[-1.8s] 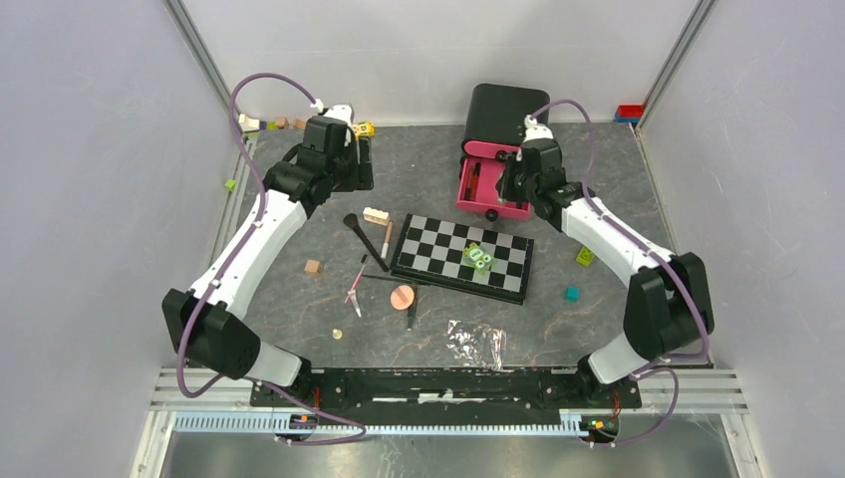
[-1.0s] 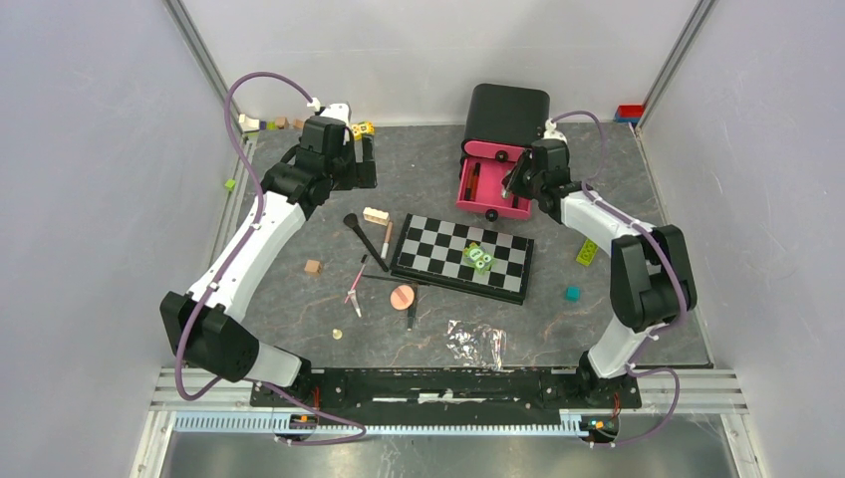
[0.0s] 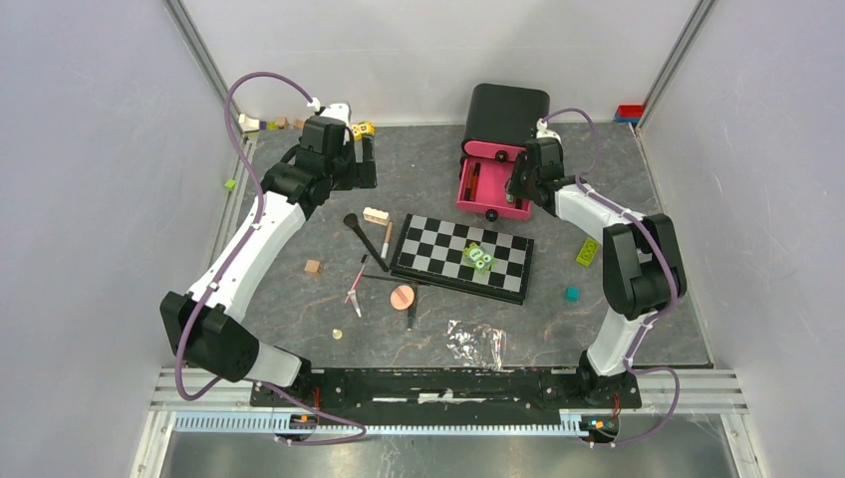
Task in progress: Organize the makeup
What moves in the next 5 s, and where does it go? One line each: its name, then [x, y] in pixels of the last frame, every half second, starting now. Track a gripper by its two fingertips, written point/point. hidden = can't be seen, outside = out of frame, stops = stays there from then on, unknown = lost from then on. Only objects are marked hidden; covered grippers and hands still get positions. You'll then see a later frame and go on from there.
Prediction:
grey-green makeup tube: [510, 191] [497, 190] [480, 190] stops
robot's left gripper: [332, 174]/[371, 173] [332, 174]/[371, 173] [332, 174]/[371, 173] [331, 184]/[370, 183] [332, 228]/[369, 225] [342, 247]/[375, 242] [371, 283]/[394, 278] [365, 271]/[388, 267] [358, 247]/[385, 243] [358, 224]/[386, 222] [360, 203]/[388, 204]
robot's right gripper: [509, 185]/[517, 187] [507, 179]/[519, 182] [519, 189]/[533, 191] [519, 223]/[536, 220] [450, 268]/[465, 260] [416, 295]/[430, 290] [404, 293]/[416, 290] [408, 304]/[426, 297] [410, 310]/[427, 301] [408, 309]/[423, 301] [423, 308]/[427, 306]

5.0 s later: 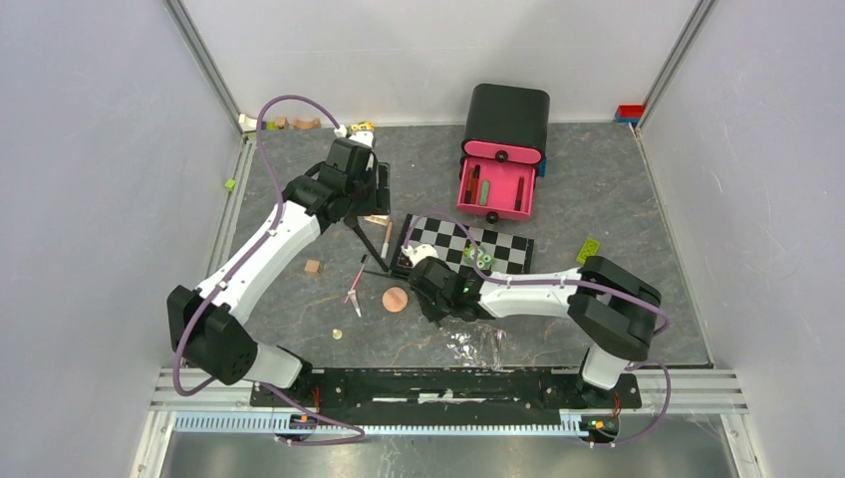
black and grey makeup pen: [425, 305] [432, 300] [441, 275] [466, 234] [490, 199] [504, 192] [509, 185] stops
robot's left gripper: [359, 203]/[388, 204] [346, 200]/[375, 201] [337, 198]/[367, 200] stops
robot's right gripper: [425, 310]/[429, 307] [430, 300]/[434, 297] [443, 280]/[446, 276] [468, 240]/[472, 238] [490, 196]/[494, 196] [506, 188]/[509, 190] [506, 186]/[509, 189] [508, 175]/[511, 178] stops

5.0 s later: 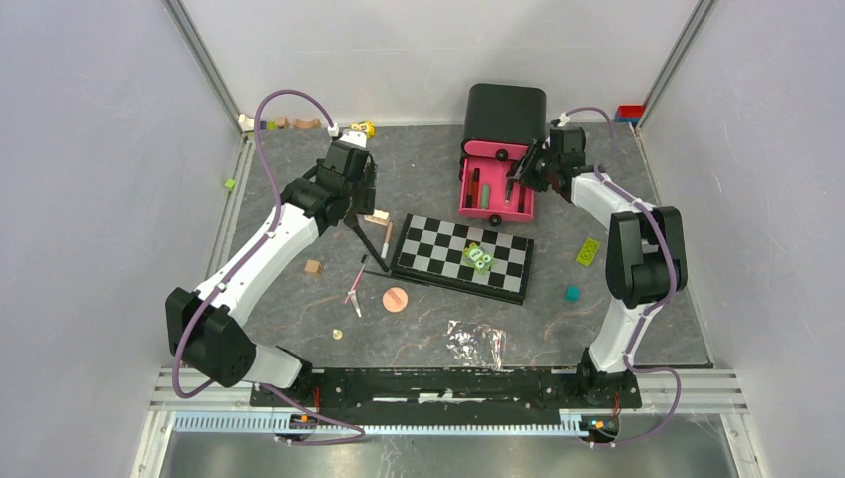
beige concealer tube with white cap: [387, 240] [387, 240] [387, 240] [387, 240] [387, 240] [387, 240] [387, 240] [390, 233] [418, 190] [465, 190] [481, 192]
robot's left gripper: [335, 198]/[365, 201] [335, 198]/[365, 201] [339, 202]/[370, 205] [365, 226]/[390, 227] [380, 228]/[396, 228] [380, 232]/[392, 232] [386, 237]/[390, 237] [386, 232]/[390, 232] [423, 176]/[427, 176] [468, 187]/[471, 186] [485, 183]/[489, 182]
robot's right gripper: [509, 175]/[517, 180] [514, 183]/[522, 187] [507, 211]/[518, 212] [509, 261]/[519, 260] [509, 260]/[519, 258] [508, 261]/[518, 260] [506, 262]/[517, 260] [508, 258]/[519, 257] [521, 247]/[532, 247] [529, 248]/[541, 248] [534, 251]/[547, 252]

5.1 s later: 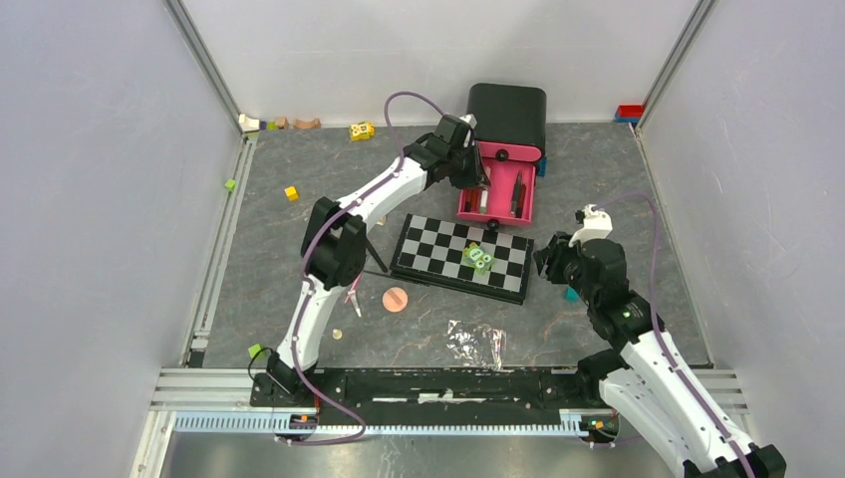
beige concealer tube with white cap: [486, 193] [493, 189] [498, 189] [505, 195] stops
small clear tube with white tip: [355, 302] [355, 302] [355, 302] [355, 302] [355, 302] [355, 302] [355, 302] [355, 302] [356, 302] [361, 299] [372, 275]
robot's left gripper: [487, 186]/[490, 185] [494, 187]/[497, 187] [498, 188]/[503, 187] [496, 188]/[503, 186] [497, 181]/[505, 181] [420, 210]/[427, 210] [360, 275]/[367, 274] [350, 299]/[359, 297] [350, 301]/[360, 298] [356, 296]/[360, 295] [360, 277]/[363, 276]

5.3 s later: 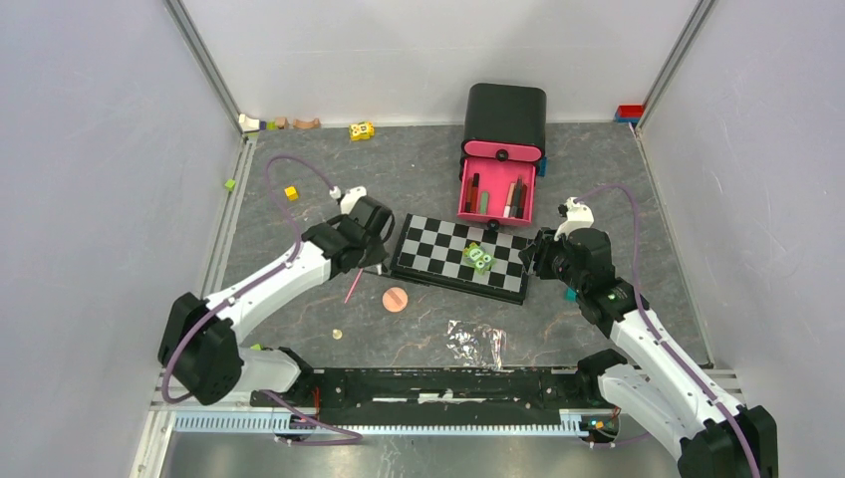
small clear tube with white tip: [378, 261] [440, 221] [473, 200] [490, 194] [496, 193] [496, 201] stops
robot's left gripper: [375, 255]/[378, 254] [443, 212]/[445, 212] [477, 194]/[478, 194] [495, 189]/[496, 189] [497, 187]/[502, 186] [496, 190]/[502, 189] [468, 165]/[476, 165] [345, 213]/[357, 210] [317, 238]/[330, 234] [310, 237]/[324, 233] [310, 236]/[324, 232]
robot's right gripper: [520, 253]/[533, 253] [523, 252]/[537, 252] [530, 257]/[544, 258] [533, 257]/[548, 257] [534, 258]/[549, 258] [536, 258]/[551, 258] [535, 258]/[551, 258] [532, 255]/[547, 255] [514, 251]/[527, 251] [492, 224]/[507, 224] [483, 225]/[502, 224]

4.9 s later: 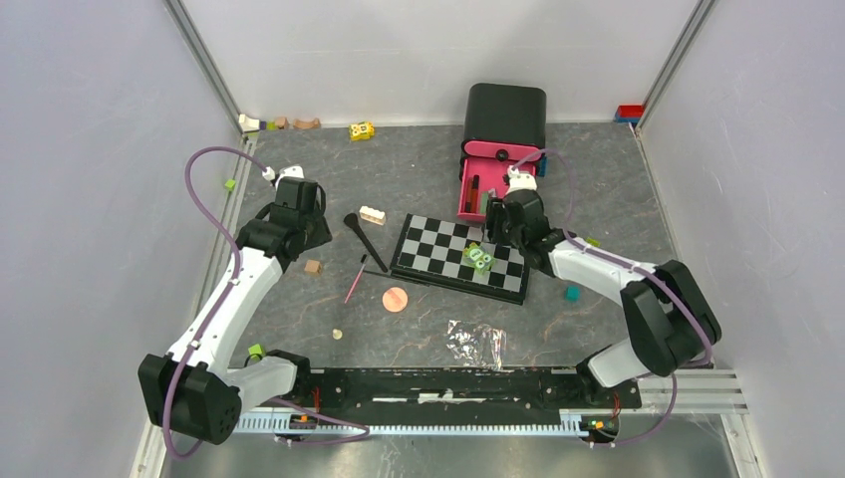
pink drawer with black knob: [496, 191] [496, 191] [496, 190] [497, 178] [498, 166] [499, 160] stops
robot's right gripper: [484, 227]/[503, 227] [486, 225]/[501, 225] [489, 223]/[500, 223] [489, 206]/[500, 207] [490, 188]/[503, 188] [490, 171]/[507, 171] [487, 166]/[507, 166] [484, 163]/[504, 163] [488, 165]/[510, 164] [473, 161]/[481, 160] [471, 164]/[482, 161]

